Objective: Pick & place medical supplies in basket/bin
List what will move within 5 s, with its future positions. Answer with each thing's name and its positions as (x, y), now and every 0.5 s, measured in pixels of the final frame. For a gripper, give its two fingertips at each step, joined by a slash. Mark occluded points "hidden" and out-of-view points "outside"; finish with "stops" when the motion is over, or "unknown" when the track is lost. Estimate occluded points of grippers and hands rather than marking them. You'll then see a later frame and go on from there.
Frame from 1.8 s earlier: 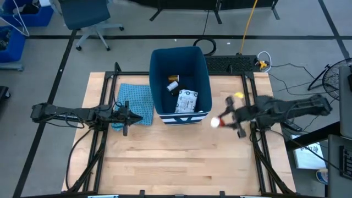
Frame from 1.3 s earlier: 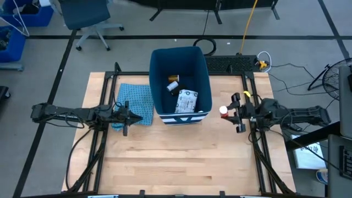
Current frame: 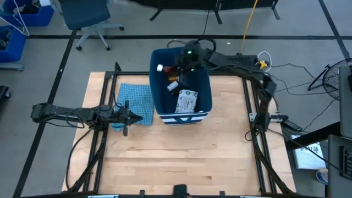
red medicine bottle with white cap: (166, 69) (172, 83) (174, 90) (174, 94) (173, 95) (169, 96) stops
robot's right gripper: (172, 74)/(173, 69) (178, 85)/(178, 80) (180, 95)/(179, 90) (181, 95)/(181, 90) (178, 92)/(178, 85) (178, 81)/(179, 72) (202, 78)/(202, 74) (222, 95)/(222, 95) (224, 102)/(224, 102) (224, 109)/(224, 109) (226, 115)/(226, 115)

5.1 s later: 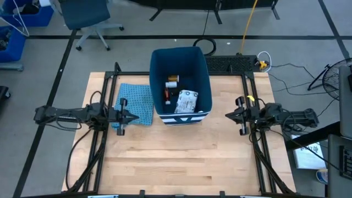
robot's right gripper: (227, 115)/(227, 115) (223, 120)/(223, 120) (221, 118)/(221, 118) stops

